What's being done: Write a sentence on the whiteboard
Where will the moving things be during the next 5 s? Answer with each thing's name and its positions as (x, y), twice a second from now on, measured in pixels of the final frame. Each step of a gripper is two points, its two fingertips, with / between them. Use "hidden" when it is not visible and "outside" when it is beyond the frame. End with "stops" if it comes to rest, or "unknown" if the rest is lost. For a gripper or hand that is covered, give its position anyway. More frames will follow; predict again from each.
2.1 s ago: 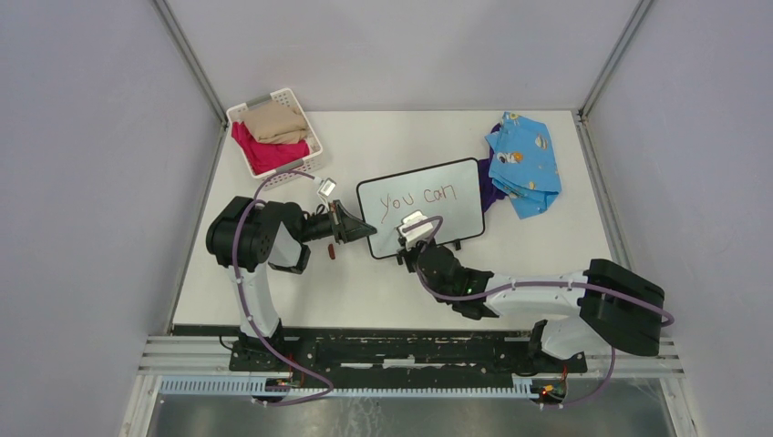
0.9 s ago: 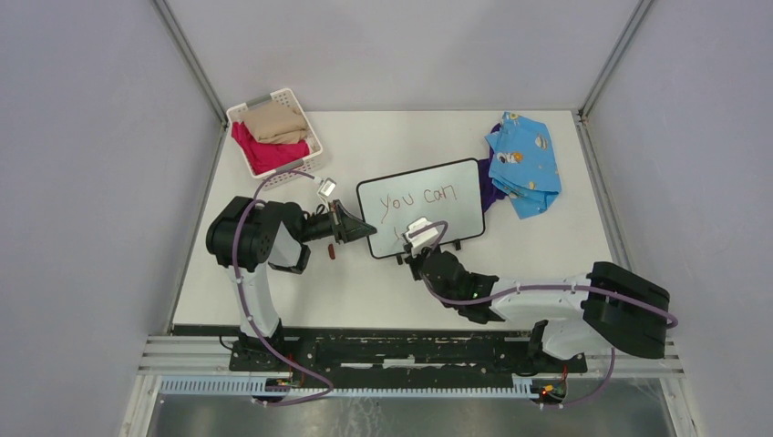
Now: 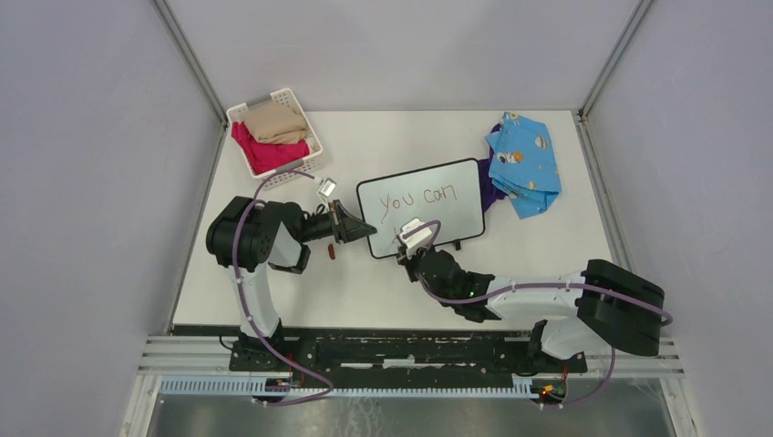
white marker pen: (402, 249) (409, 248) (413, 245) (416, 243) (417, 245) (421, 246) (420, 240) (417, 242) (431, 242) (450, 231) (442, 236)
robot's right gripper: (402, 247)/(405, 245) (407, 246)/(410, 245) (411, 242)/(414, 241) (413, 240)/(416, 238) (412, 243)/(414, 242) (419, 244)/(422, 243) (417, 238)/(420, 236) (414, 240)/(416, 238) (425, 238)/(428, 236) (448, 226)/(451, 225) (443, 230)/(447, 229)

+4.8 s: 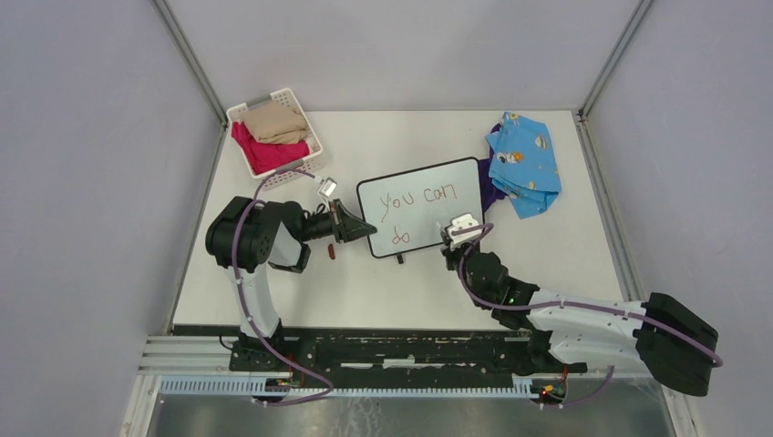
robot's right gripper: (444, 231)/(447, 229) (434, 231)/(438, 230) (429, 232)/(432, 230) (429, 233)/(432, 231) (432, 240)/(435, 238) (433, 242)/(436, 240) (436, 241)/(439, 239) (429, 242)/(432, 240) (432, 238)/(435, 237) (438, 233)/(441, 231) (438, 226)/(442, 225)

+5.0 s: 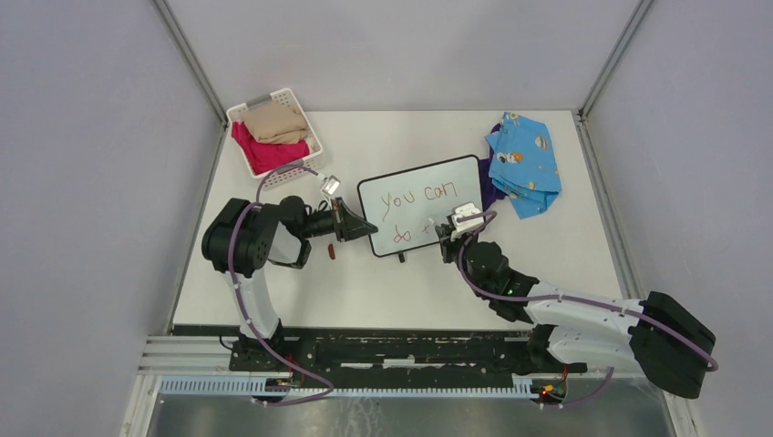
white marker pen: (440, 229) (440, 225) (443, 232) (446, 237) (446, 239) (447, 236) (449, 233) (451, 232) stops
robot's right gripper: (438, 225)/(442, 224) (438, 221)/(441, 220) (442, 229)/(445, 228) (444, 238)/(447, 237) (443, 237)/(446, 235) (443, 230)/(446, 229) (446, 229)/(449, 228) (449, 233)/(452, 232) (453, 235)/(456, 234) (452, 228)/(455, 227) (454, 228)/(457, 227)

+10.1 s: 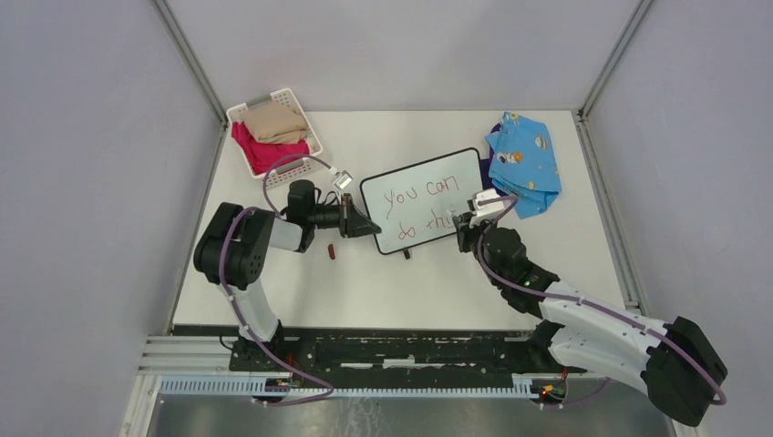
white marker pen: (459, 218) (458, 218) (457, 217) (458, 215) (458, 216) (459, 216) (460, 216) (465, 217) (474, 223) (482, 231) (484, 234)
robot's right gripper: (456, 216)/(459, 215) (455, 215)/(458, 214) (454, 214)/(457, 213) (455, 214)/(458, 213) (456, 215)/(459, 214) (456, 216)/(459, 215) (456, 216)/(459, 215) (458, 215)/(461, 214) (478, 225)/(481, 224) stops

